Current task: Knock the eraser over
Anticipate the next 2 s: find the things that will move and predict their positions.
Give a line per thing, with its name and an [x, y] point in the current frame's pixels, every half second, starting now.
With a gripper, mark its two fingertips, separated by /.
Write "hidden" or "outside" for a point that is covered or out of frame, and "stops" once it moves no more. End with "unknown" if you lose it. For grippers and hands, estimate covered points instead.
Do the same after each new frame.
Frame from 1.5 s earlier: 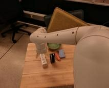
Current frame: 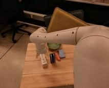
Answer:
robot's right gripper: [38, 58]/[49, 57] [38, 58]/[49, 57] [38, 57]/[49, 55] [38, 59]/[48, 58] [39, 62]/[49, 61]

